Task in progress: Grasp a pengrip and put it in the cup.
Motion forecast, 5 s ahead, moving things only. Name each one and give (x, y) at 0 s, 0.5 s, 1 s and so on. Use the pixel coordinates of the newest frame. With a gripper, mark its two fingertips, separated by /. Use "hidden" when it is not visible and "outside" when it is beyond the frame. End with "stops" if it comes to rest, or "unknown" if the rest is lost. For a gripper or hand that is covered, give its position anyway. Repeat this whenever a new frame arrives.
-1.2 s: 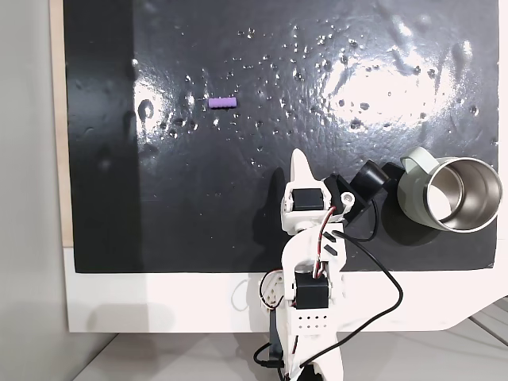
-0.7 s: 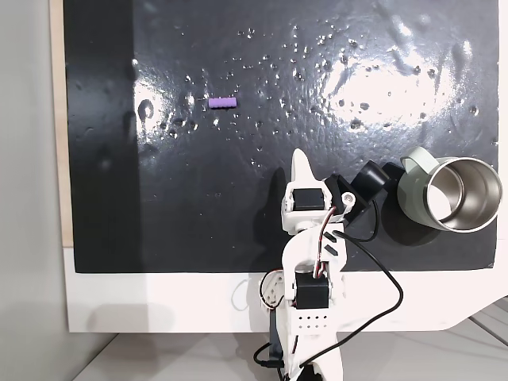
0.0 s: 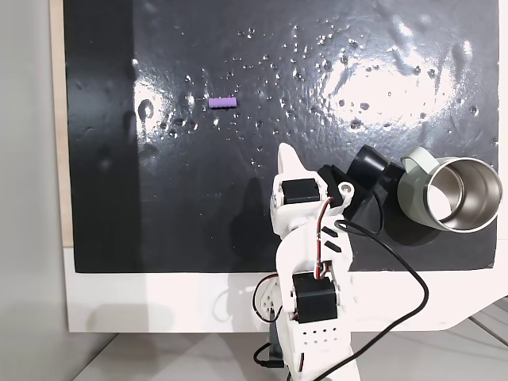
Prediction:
purple pen grip: (222, 102) hidden hidden hidden hidden hidden hidden hidden (304, 125) (356, 152) (421, 184)
gripper: (279, 138)/(281, 138) (249, 122)/(280, 123) (228, 111)/(268, 111) (220, 107)/(258, 104) (221, 108)/(255, 104) (223, 110)/(248, 107) (223, 109)/(224, 109) (214, 93)/(216, 93) (285, 105)/(286, 105) (423, 154)/(425, 154) (482, 200)/(484, 201)

